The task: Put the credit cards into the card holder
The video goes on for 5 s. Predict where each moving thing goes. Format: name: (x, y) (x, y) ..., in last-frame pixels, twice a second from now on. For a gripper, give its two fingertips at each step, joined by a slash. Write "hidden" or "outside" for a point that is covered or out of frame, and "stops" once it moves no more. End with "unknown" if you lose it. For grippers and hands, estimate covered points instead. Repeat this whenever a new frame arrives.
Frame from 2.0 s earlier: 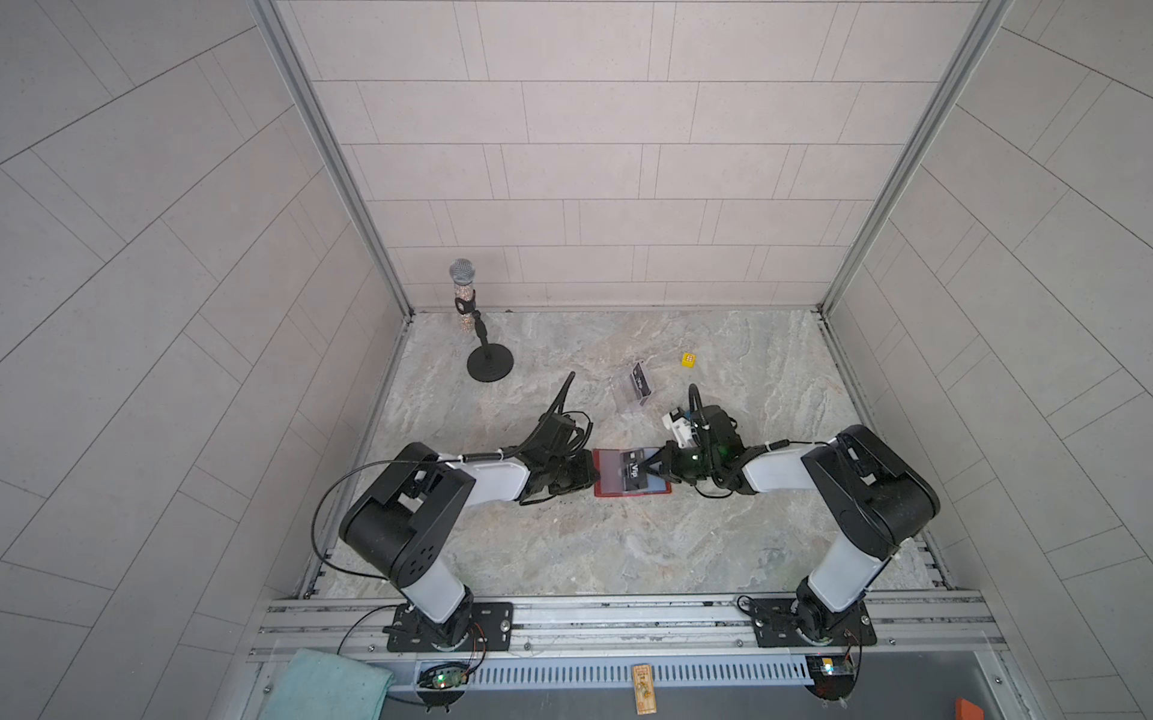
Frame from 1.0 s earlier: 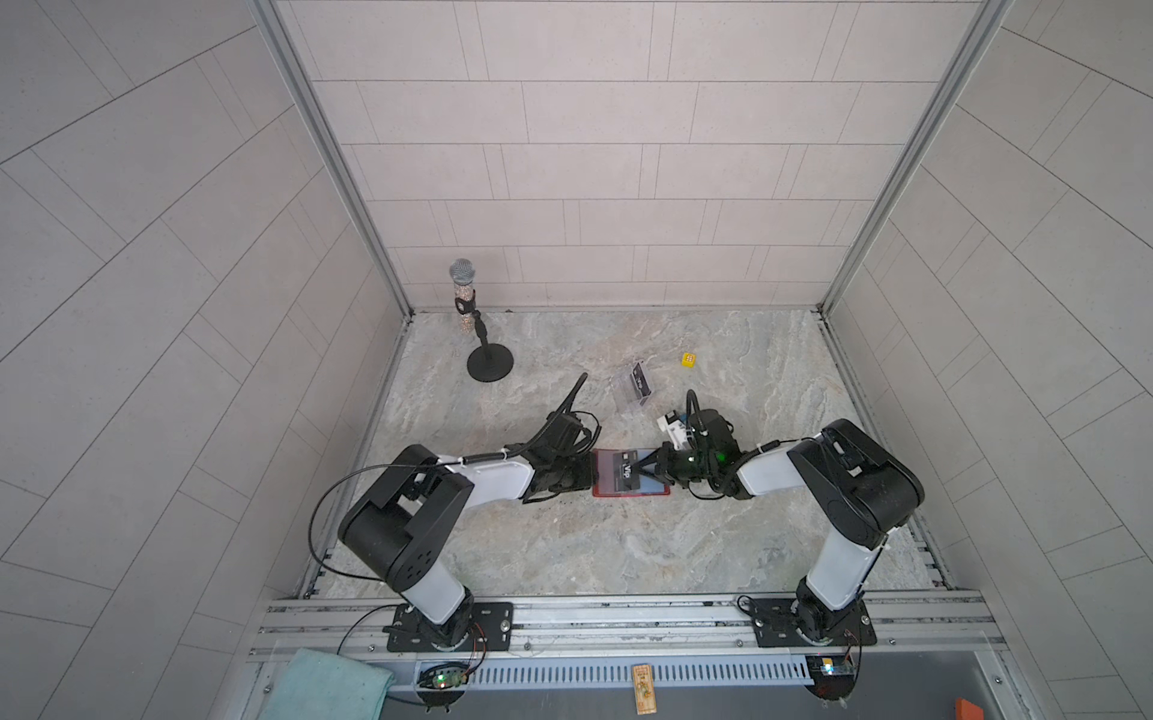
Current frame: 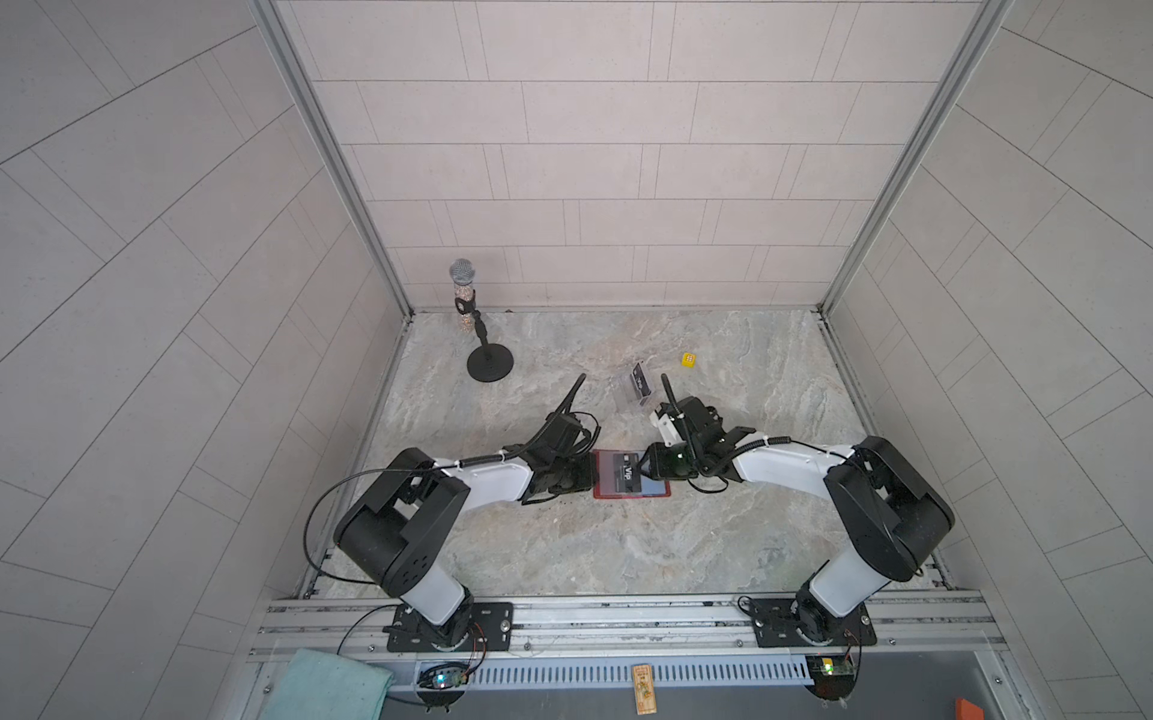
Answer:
left gripper: (598, 479)/(598, 473) (598, 479)/(598, 473) (598, 479)/(598, 473) (599, 479)/(599, 473) (600, 477)/(600, 472) (601, 471)/(601, 465) (613, 467)/(613, 462) (636, 473)/(636, 468) stops
right gripper: (636, 466)/(640, 473) (645, 472)/(649, 479) (638, 475)/(642, 482) (633, 475)/(637, 482) (631, 474)/(635, 481) (642, 468)/(646, 476) (653, 471)/(657, 477) stops

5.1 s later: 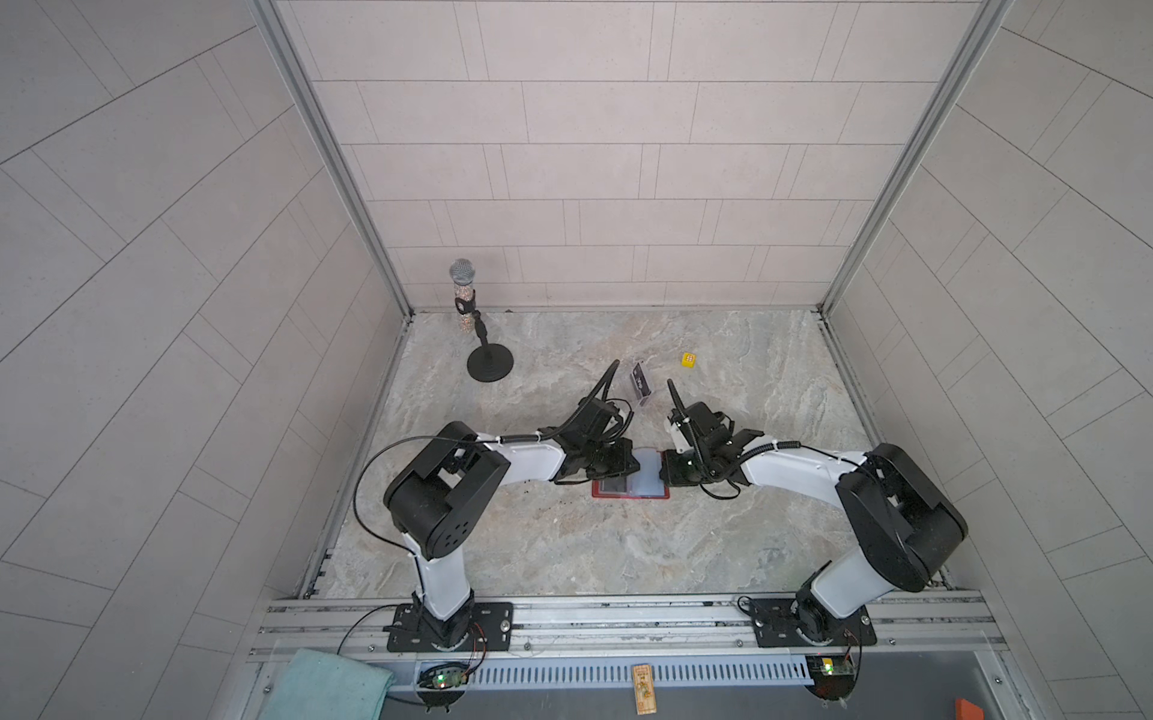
left gripper: (640, 468)/(640, 464) (640, 468)/(640, 464) (639, 465)/(639, 459) (619, 462)/(619, 454) (610, 471)/(611, 462) (616, 465)/(616, 459) (622, 443)/(622, 438) (624, 413)/(622, 408) (625, 390)/(623, 384) stops
right gripper: (661, 473)/(663, 481) (658, 473)/(661, 481) (647, 471)/(651, 478) (625, 471)/(629, 476) (616, 473)/(620, 479) (626, 460)/(630, 465) (645, 434)/(649, 439) (654, 396)/(658, 401) (643, 379)/(649, 384) (636, 372)/(643, 378) (636, 372)/(643, 377)

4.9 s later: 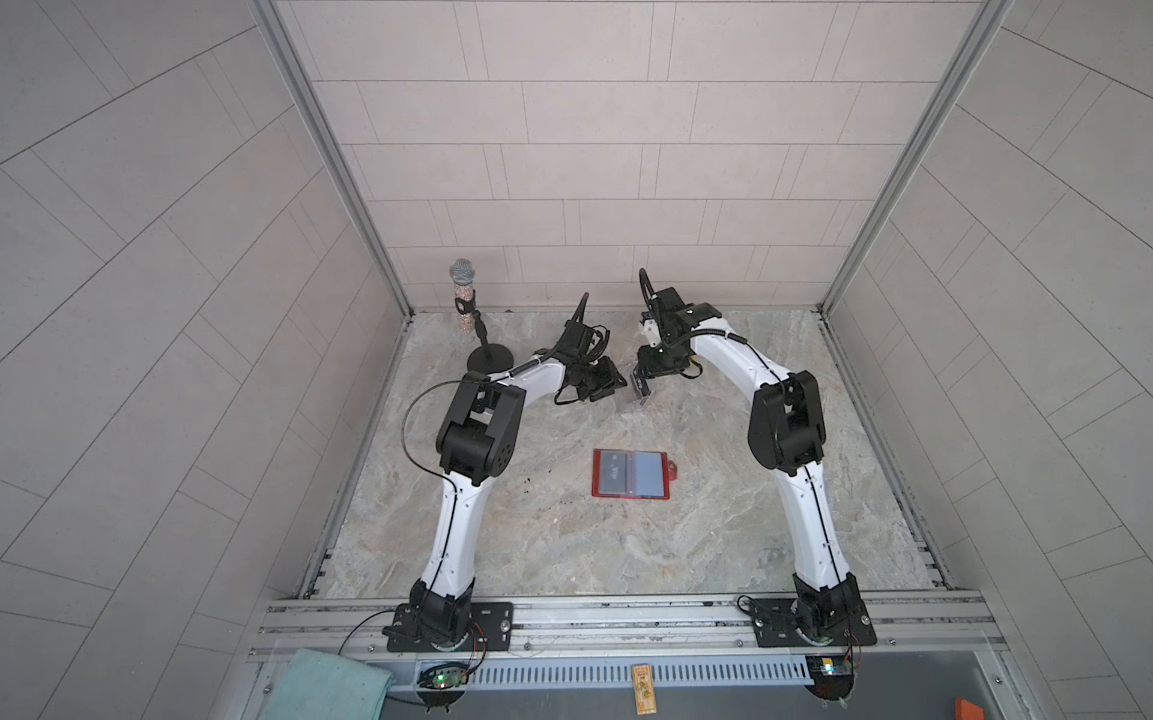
black VIP credit card: (640, 382) (640, 382) (640, 382) (641, 380) (641, 378) (641, 377) (642, 375) (646, 373) (654, 373) (664, 390) (670, 427)
left gripper: (627, 385)/(625, 380) (625, 387)/(623, 382) (625, 387)/(623, 382) (625, 387)/(623, 382) (625, 387)/(623, 382) (625, 387)/(623, 382) (625, 387)/(623, 382) (627, 385)/(625, 380) (631, 381)/(629, 376) (622, 392)/(620, 386) (607, 436)/(605, 430)
right gripper: (636, 371)/(643, 376) (636, 376)/(643, 380) (634, 378)/(641, 382) (635, 377)/(641, 379) (636, 373)/(641, 374) (636, 372)/(641, 374) (637, 369)/(642, 371) (641, 366)/(646, 369) (650, 363)/(654, 368) (664, 380)/(666, 386) (670, 419)/(672, 425)

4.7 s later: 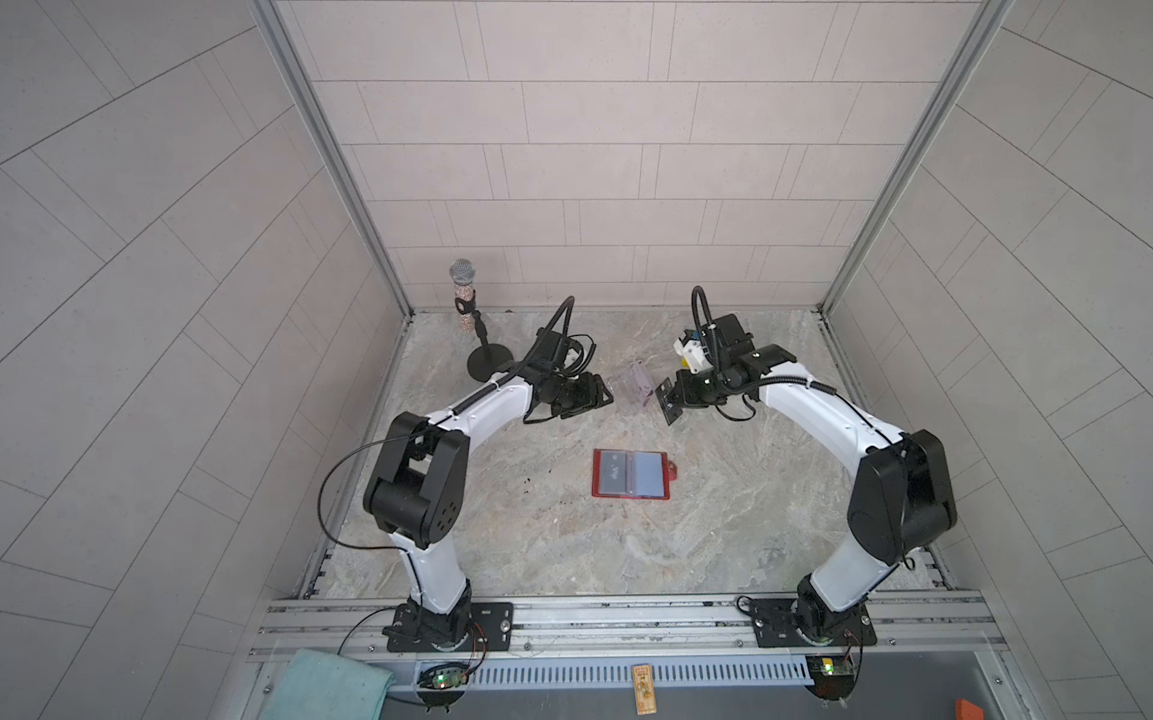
black VIP credit card: (668, 401) (664, 437) (653, 454) (645, 461) (638, 470) stops
left gripper: (614, 400)/(612, 394) (609, 446)/(607, 441) (611, 463)/(611, 458) (610, 467)/(610, 462) (609, 473)/(609, 467) stops
right gripper: (670, 392)/(672, 398) (665, 431)/(667, 436) (655, 449)/(656, 454) (646, 455)/(648, 461) (639, 464)/(641, 470) stops

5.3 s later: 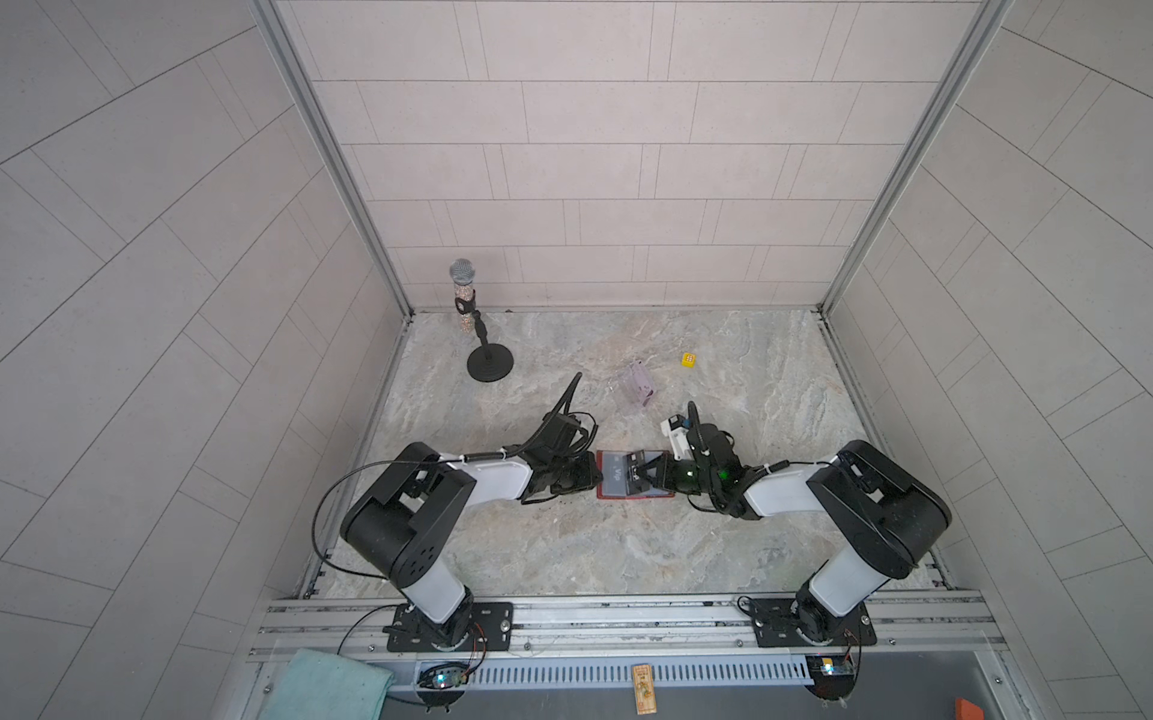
black VIP credit card: (638, 472) (638, 472) (635, 472) (631, 473) (631, 473) (631, 474) (631, 475) (628, 476) (619, 477) stops
left gripper: (602, 479)/(602, 473) (602, 479)/(602, 473) (602, 479)/(602, 474) (602, 480)/(602, 475) (602, 481)/(602, 475) (602, 481)/(602, 475) (602, 482)/(602, 477) (602, 482)/(602, 477) (602, 482)/(602, 477) (602, 477)/(602, 472) (630, 470)/(630, 465)
right gripper: (638, 468)/(640, 473) (638, 468)/(640, 473) (635, 468)/(637, 474) (631, 470)/(633, 475) (627, 468)/(629, 474) (633, 471)/(637, 478) (639, 475)/(643, 484) (638, 477)/(642, 486) (634, 478)/(638, 486) (636, 470)/(640, 477) (658, 480)/(661, 487)

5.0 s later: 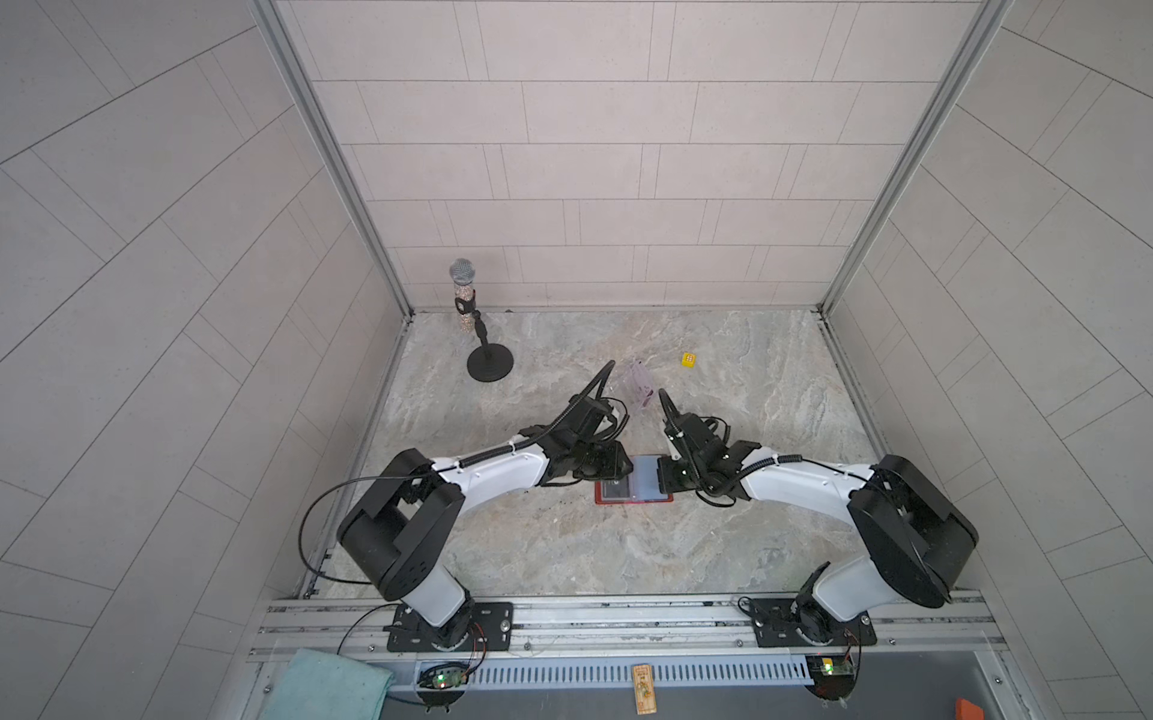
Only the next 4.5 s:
right gripper: (659, 481)/(663, 488) (659, 482)/(663, 489) (661, 484)/(665, 491) (665, 482)/(668, 490) (662, 482)/(666, 489) (650, 480)/(654, 487) (630, 479)/(634, 485) (631, 466)/(635, 471) (647, 442)/(650, 448) (667, 416)/(670, 421)

